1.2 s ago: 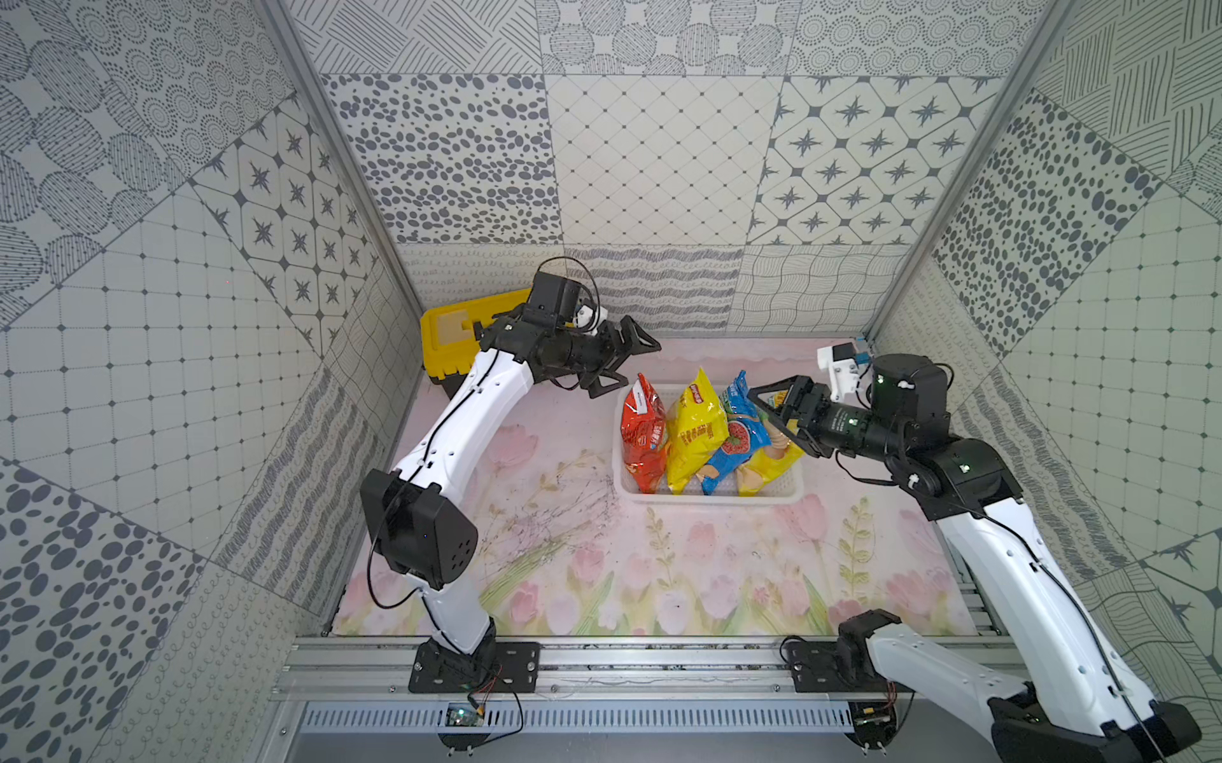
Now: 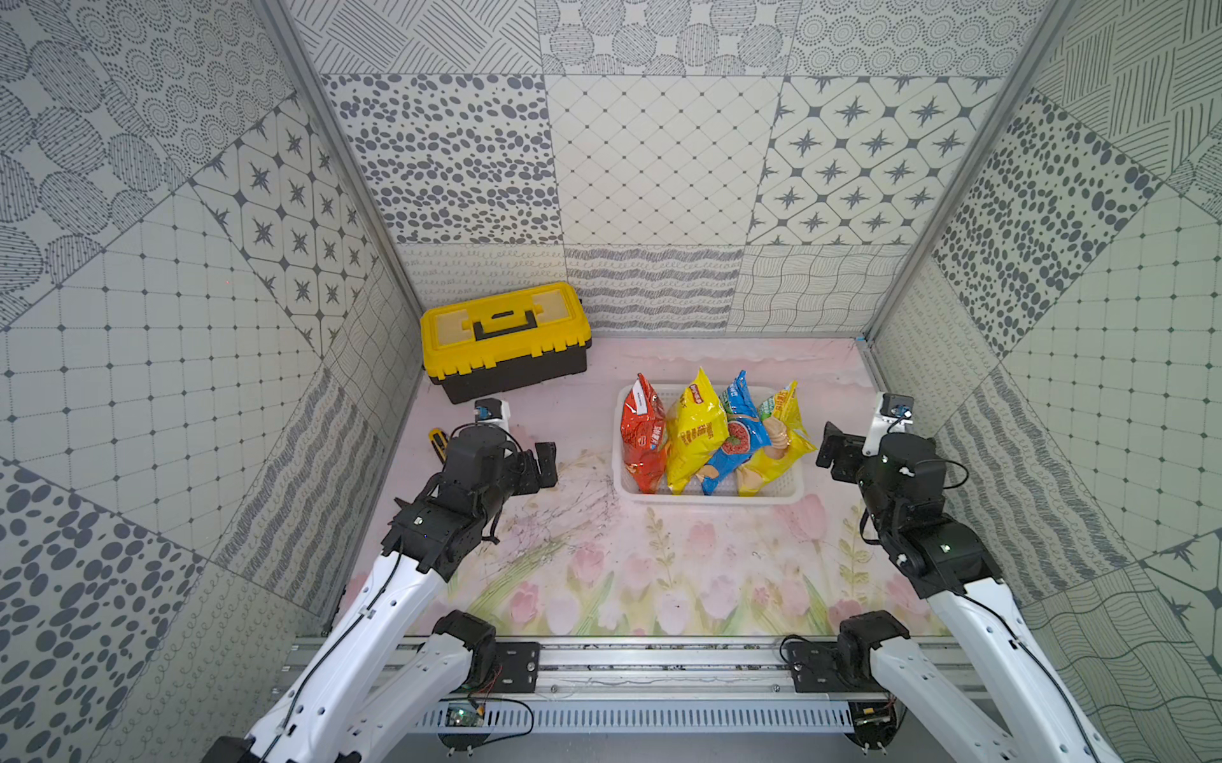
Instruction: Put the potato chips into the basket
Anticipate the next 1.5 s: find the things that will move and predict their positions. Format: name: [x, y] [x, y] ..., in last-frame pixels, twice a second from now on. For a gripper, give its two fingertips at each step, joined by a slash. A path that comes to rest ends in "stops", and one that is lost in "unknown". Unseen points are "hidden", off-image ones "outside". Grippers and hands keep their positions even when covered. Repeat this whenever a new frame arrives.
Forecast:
robot's left gripper: [501, 452]/[552, 446] [475, 501]/[523, 490] [474, 487]/[519, 474] [483, 461]/[527, 451]
robot's right gripper: [828, 424]/[886, 434] [826, 448]/[879, 461] [804, 426]/[851, 435] [799, 413]/[844, 422]

